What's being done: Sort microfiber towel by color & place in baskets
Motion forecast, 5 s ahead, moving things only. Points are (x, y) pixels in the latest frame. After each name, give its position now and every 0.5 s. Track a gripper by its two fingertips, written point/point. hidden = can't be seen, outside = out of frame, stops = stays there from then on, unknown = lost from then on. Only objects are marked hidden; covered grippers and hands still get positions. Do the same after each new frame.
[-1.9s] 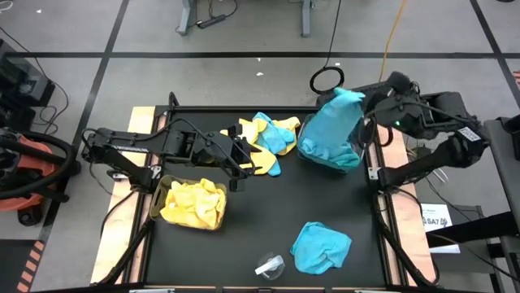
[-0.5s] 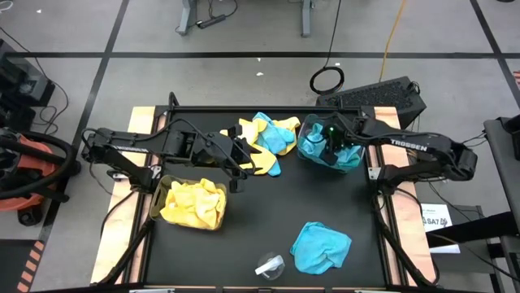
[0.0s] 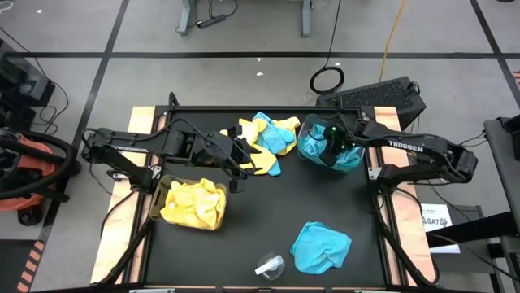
yellow microfiber towel: (250, 147) (250, 147) (250, 147) (250, 147) (250, 147) (250, 148) (248, 151) (245, 153) (229, 165) (200, 186) (169, 194)
robot's left gripper: (261, 152)/(262, 168) (261, 153)/(262, 168) (260, 152)/(261, 168) (254, 151)/(255, 164) (240, 147)/(243, 158) (240, 157)/(244, 167) (239, 166)/(239, 167) (237, 157)/(237, 157) (222, 154)/(222, 154) (187, 183)/(187, 183) (151, 190)/(151, 190)
robot's right gripper: (326, 149)/(326, 149) (321, 148)/(325, 144) (320, 134)/(326, 126) (323, 132)/(329, 124) (320, 138)/(326, 130) (315, 144)/(321, 136) (314, 151)/(319, 142) stops

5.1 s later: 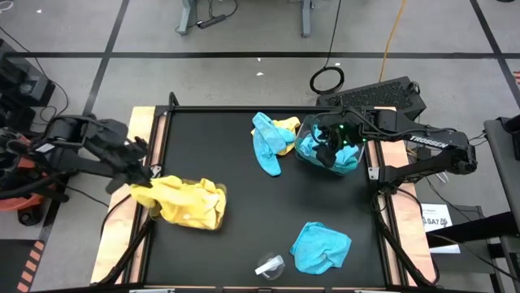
yellow microfiber towel: (164, 193) (179, 191) (184, 195) (187, 202) (188, 203) (189, 204) stops
robot's left gripper: (153, 186)/(153, 186) (178, 189)/(178, 189) (197, 197)/(197, 197) (196, 210)/(196, 211) (199, 206)/(199, 212) (200, 208)/(199, 219) (199, 208)/(197, 219) (197, 212)/(194, 223) (197, 216)/(193, 226) (193, 219)/(189, 229) (193, 218)/(189, 228)
robot's right gripper: (312, 149)/(317, 139) (312, 148)/(317, 138) (312, 148)/(317, 138) (312, 148)/(317, 138) (303, 145)/(307, 134) (285, 154)/(288, 143) (273, 156)/(278, 141) (266, 151)/(272, 138) (269, 151)/(275, 140) (272, 149)/(273, 148) (272, 139)/(272, 139)

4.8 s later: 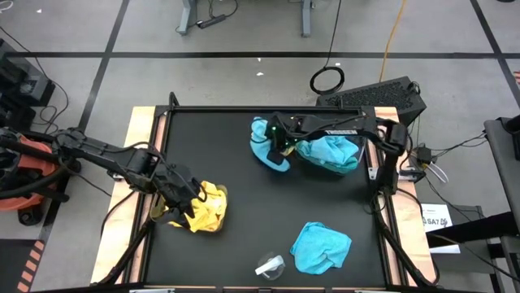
blue microfiber towel: (268, 143) (274, 129) (310, 135) (329, 145) (328, 146) (327, 146) (326, 148) stops
robot's right gripper: (272, 146)/(272, 145) (277, 126)/(277, 126) (317, 134)/(317, 134) (348, 145)/(348, 145) (339, 152)/(339, 152) (336, 159)/(336, 159) (336, 161)/(339, 157) (331, 147)/(336, 141) (329, 136)/(335, 129) (328, 146)/(332, 141) (319, 153)/(321, 150)

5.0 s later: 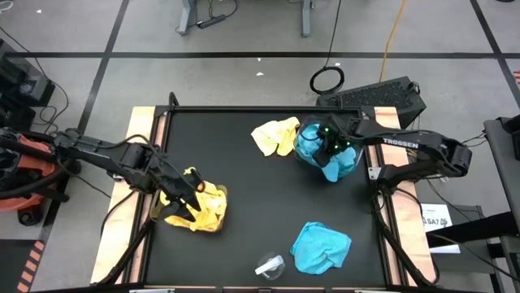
blue microfiber towel: (320, 247) (320, 247) (320, 247) (320, 247) (320, 247) (320, 247) (320, 247) (319, 248) (316, 248) (312, 246) (309, 237)
robot's left gripper: (200, 212)/(194, 222) (189, 196)/(187, 208) (190, 199)/(189, 211) (191, 201)/(190, 212) (192, 198)/(192, 209) (194, 201)/(193, 212) (198, 201)/(195, 213) (196, 204)/(191, 216) stops
robot's right gripper: (319, 153)/(321, 150) (318, 156)/(321, 154) (320, 140)/(322, 137) (318, 156)/(319, 145) (326, 205)/(321, 189) (330, 239)/(322, 222) (331, 247)/(324, 232) (322, 257)/(315, 241) (325, 254)/(319, 239) (322, 251)/(320, 243) (320, 241)/(320, 241)

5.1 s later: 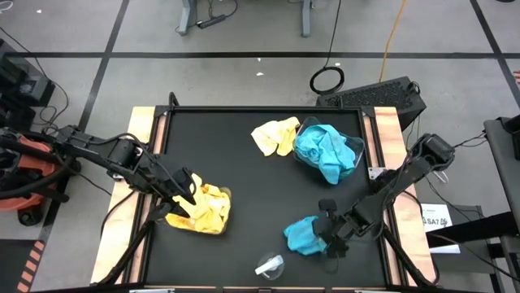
blue microfiber towel: (308, 235) (312, 181) (321, 146) (331, 136) (331, 140) (327, 146) (327, 148) (325, 149) stops
robot's left gripper: (195, 205)/(189, 218) (198, 203)/(192, 216) (200, 202)/(194, 214) (201, 200)/(196, 213) (203, 198)/(198, 211) (204, 197)/(200, 210) (205, 197)/(200, 210) (205, 196)/(200, 209) (205, 196)/(200, 209) (210, 184)/(206, 198) (231, 159)/(230, 172)
robot's right gripper: (318, 235)/(318, 235) (318, 185)/(318, 185) (327, 150)/(327, 150) (345, 132)/(345, 132) (341, 140)/(341, 140) (334, 154)/(334, 154) (333, 163)/(334, 162) (330, 163)/(331, 157) (331, 154)/(333, 144) (330, 144)/(333, 134) (311, 158)/(312, 147)

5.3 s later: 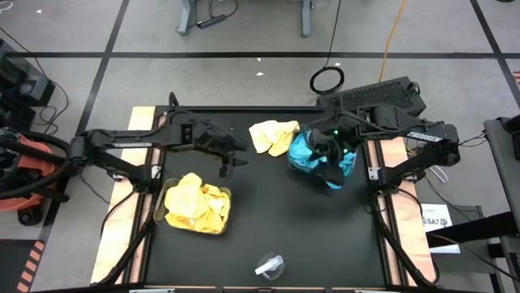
robot's left gripper: (246, 150)/(247, 163) (261, 144)/(263, 155) (273, 137)/(276, 149) (273, 129)/(282, 142) (271, 132)/(278, 142) (275, 142)/(276, 142) (277, 141)/(277, 141) (278, 132)/(285, 141) (279, 136)/(279, 137) (279, 131)/(279, 131) (271, 123)/(271, 124)
robot's right gripper: (310, 172)/(309, 161) (309, 193)/(307, 180) (310, 208)/(308, 194) (314, 219)/(312, 205) (311, 226)/(309, 211) (308, 228)/(307, 213) (309, 228)/(307, 213) (308, 228)/(306, 214) (307, 229)/(306, 214) (307, 229)/(306, 214) (305, 217)/(304, 202)

